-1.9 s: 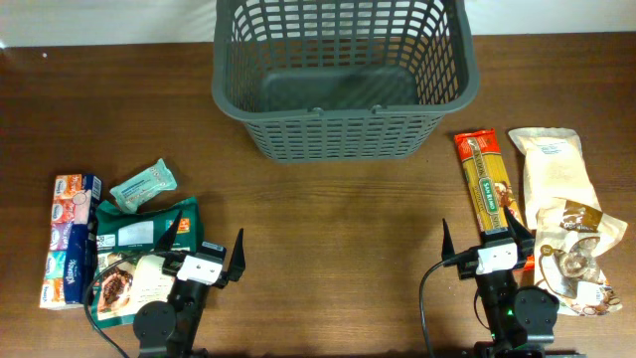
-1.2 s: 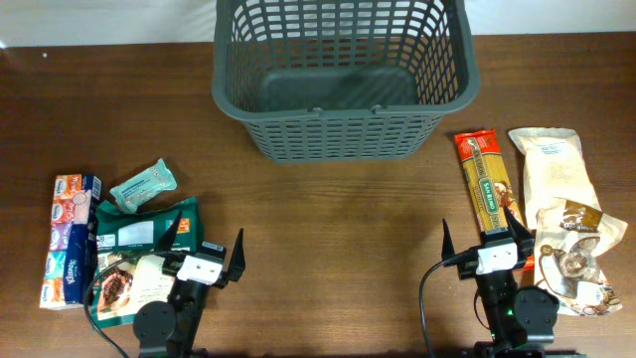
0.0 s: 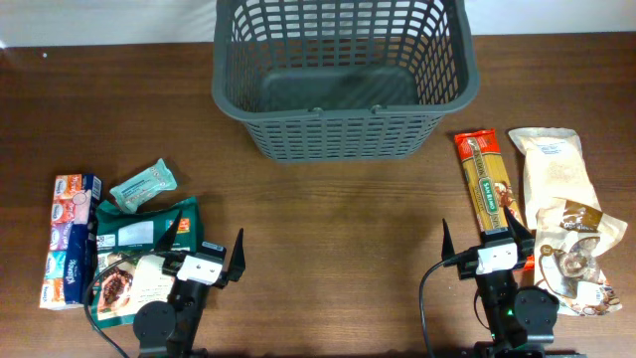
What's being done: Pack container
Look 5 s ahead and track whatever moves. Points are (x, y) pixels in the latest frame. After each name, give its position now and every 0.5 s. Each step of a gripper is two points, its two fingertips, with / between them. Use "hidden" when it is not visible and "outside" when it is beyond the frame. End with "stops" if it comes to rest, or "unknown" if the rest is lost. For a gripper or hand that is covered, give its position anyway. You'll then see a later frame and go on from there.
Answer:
robot's right gripper: (446, 220)/(501, 208) (446, 220)/(501, 208) (446, 220)/(501, 208) (446, 220)/(501, 208) (434, 235)/(485, 219) (464, 251)/(523, 240) (501, 201)/(574, 189) (532, 195)/(614, 193) (557, 139)/outside (598, 130)/outside (561, 127)/(627, 144)

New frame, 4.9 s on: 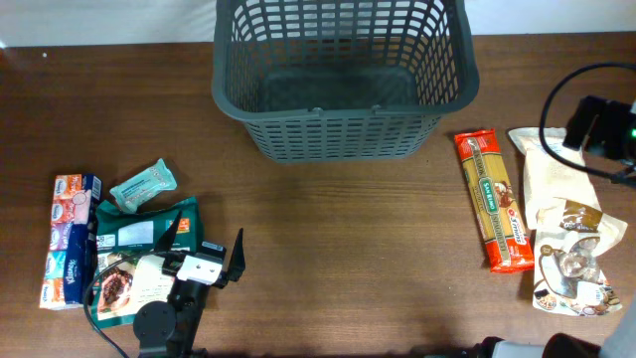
robot's right gripper: (567, 126)/(634, 145) (549, 137)/(611, 153) (547, 130)/(609, 146) (535, 125)/(593, 134) (527, 132)/(583, 135) (495, 153)/(544, 150) (494, 152)/(542, 149) (486, 168)/(533, 165) (483, 176)/(529, 171) (476, 185)/(520, 181) (472, 190)/(514, 187)

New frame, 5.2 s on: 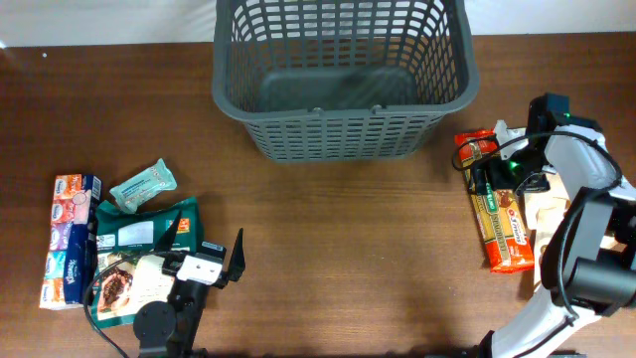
red and yellow spaghetti pack: (494, 200) (491, 200) (490, 200) (489, 200) (490, 200) (492, 196) (497, 187) (523, 140) (560, 86) (562, 68) (548, 38)
robot's right gripper: (470, 190)/(511, 188) (459, 195)/(499, 191) (463, 195)/(503, 192) (465, 196)/(506, 195) (475, 197)/(497, 197) (486, 193)/(490, 193) (490, 184)/(494, 184) (518, 136)/(522, 136) (557, 82)/(562, 82) (552, 60)/(557, 60) (543, 21)/(549, 19)

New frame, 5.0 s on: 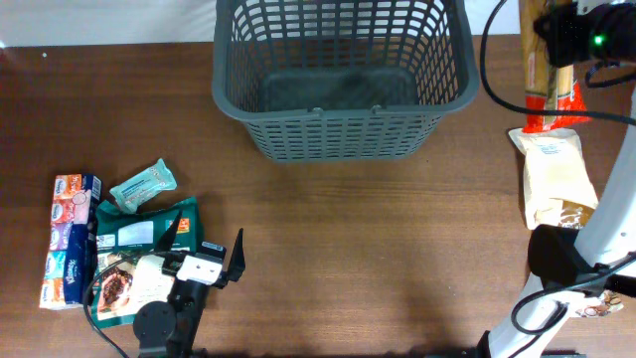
red and yellow spaghetti pack: (548, 38) (538, 21) (497, 13) (450, 18) (418, 23) (408, 35) (396, 53) (381, 72) (369, 89) (364, 95) (359, 101)
robot's right gripper: (543, 21)/(549, 19) (532, 2)/(537, 0) outside outside (406, 1)/outside (396, 19)/(400, 17) (404, 25)/(408, 23) (401, 28)/(412, 23) (390, 30)/(422, 14) (451, 18)/(510, 5) (614, 47)/outside

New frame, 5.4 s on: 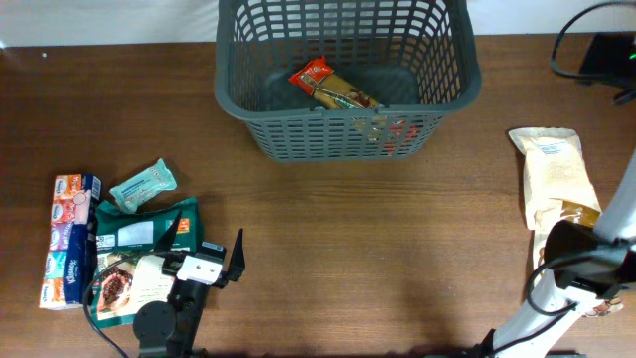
cream and brown printed pouch: (576, 258) (576, 258) (576, 258) (576, 258) (577, 264) (578, 273) stops
robot's right gripper: (590, 74)/outside (550, 118)/(605, 133) (564, 145)/(617, 163) (546, 157)/(595, 172) (537, 180)/(585, 190) (522, 208)/(569, 216) (521, 204)/(568, 212) (532, 179)/(579, 185) (527, 178)/(573, 178) (539, 176)/(588, 174) (539, 180)/(587, 180)

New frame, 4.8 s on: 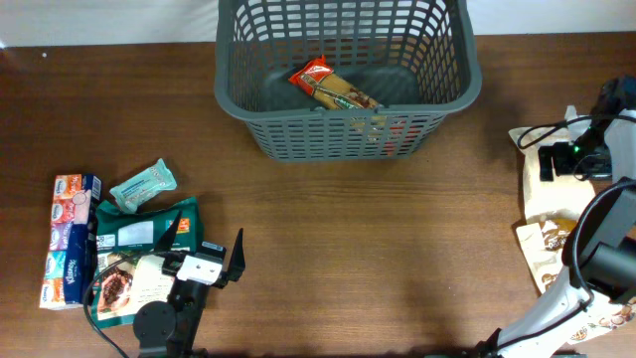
plain cream pouch: (556, 177) (556, 177) (556, 177) (556, 177) (556, 176) (556, 174) (557, 170) (562, 156) (578, 108) (575, 55) (555, 12)
robot's right gripper: (542, 178)/(592, 177) (534, 178)/(582, 180) (530, 177)/(576, 179) (527, 180)/(572, 182) (532, 180)/(565, 181) (547, 177)/(548, 177) (547, 177)/(547, 177) (552, 163)/(552, 163) (573, 118)/(573, 118) (578, 23)/(578, 23) outside

